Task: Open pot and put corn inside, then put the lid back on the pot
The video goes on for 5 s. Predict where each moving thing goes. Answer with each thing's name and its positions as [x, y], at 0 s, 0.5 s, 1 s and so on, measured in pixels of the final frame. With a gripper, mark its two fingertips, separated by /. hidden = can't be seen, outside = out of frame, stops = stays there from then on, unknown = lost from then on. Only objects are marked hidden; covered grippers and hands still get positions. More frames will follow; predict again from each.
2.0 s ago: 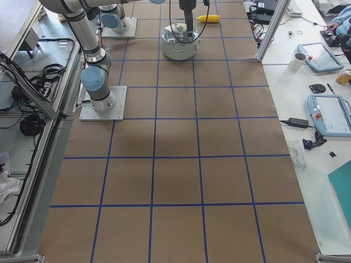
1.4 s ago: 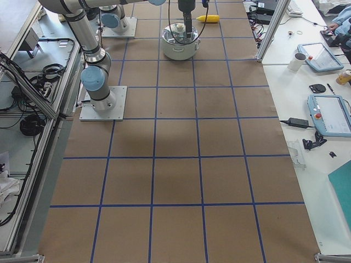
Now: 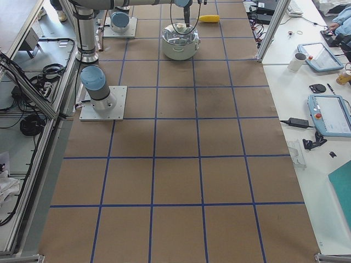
glass pot lid: [180, 33] [180, 33] [180, 33] [180, 33] [180, 33] [183, 31] [186, 31] [184, 34] [181, 38] [179, 41] [178, 41]
yellow corn cob: [208, 19] [208, 19] [208, 19] [208, 19] [208, 19] [209, 17] [210, 13] [206, 10] [202, 7] [195, 10] [183, 26]
robot's left gripper: [201, 0]/[202, 6] [204, 9]/[205, 15] [203, 13]/[204, 18] [204, 15]/[205, 21] [204, 18]/[205, 23] [206, 21]/[206, 24] [207, 15]/[207, 18] [205, 6]/[206, 8] [199, 5]/[199, 8] [188, 19]/[187, 22] [180, 29]/[179, 31]
robot's right gripper: [188, 19]/[188, 28] [186, 22]/[185, 31] [182, 25]/[183, 33] [181, 28]/[182, 33] [181, 28]/[181, 33] [183, 24]/[183, 28] [188, 24]/[188, 29] [185, 30]/[185, 36] [182, 31]/[183, 37] stops

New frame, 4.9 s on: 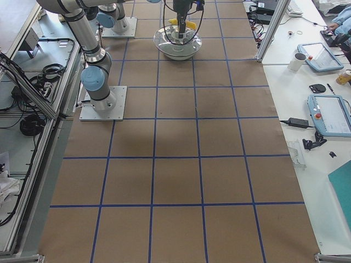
glass pot lid: [178, 41] [177, 41] [177, 40] [177, 40] [178, 39] [180, 33] [183, 28] [184, 26] [182, 28] [181, 30] [181, 31]
yellow corn cob: [183, 24] [179, 34] [179, 37] [179, 39] stops
robot's left gripper: [180, 28]/[180, 30] [178, 33]/[177, 35] [179, 31]/[177, 36] [185, 19]/[183, 27] outside/[193, 5] outside outside outside stops
robot's right gripper: [180, 31]/[181, 37] [179, 31]/[180, 37] [179, 31]/[180, 37] [179, 31]/[180, 37] [180, 30]/[181, 36] [186, 22]/[188, 27] [185, 18]/[186, 23] [185, 21]/[185, 26] [184, 23]/[184, 28] [183, 26]/[183, 30] [183, 27]/[183, 31]

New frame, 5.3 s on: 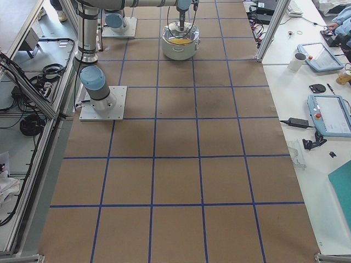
robot's right gripper: [182, 27]/[182, 32] [182, 28]/[182, 32] [182, 28]/[181, 32] [182, 28]/[181, 32] [182, 28]/[181, 32] [182, 28]/[181, 34] [182, 23]/[182, 31] [185, 19]/[185, 28] [189, 24]/[189, 34] [186, 28]/[185, 38] [185, 28]/[185, 38]

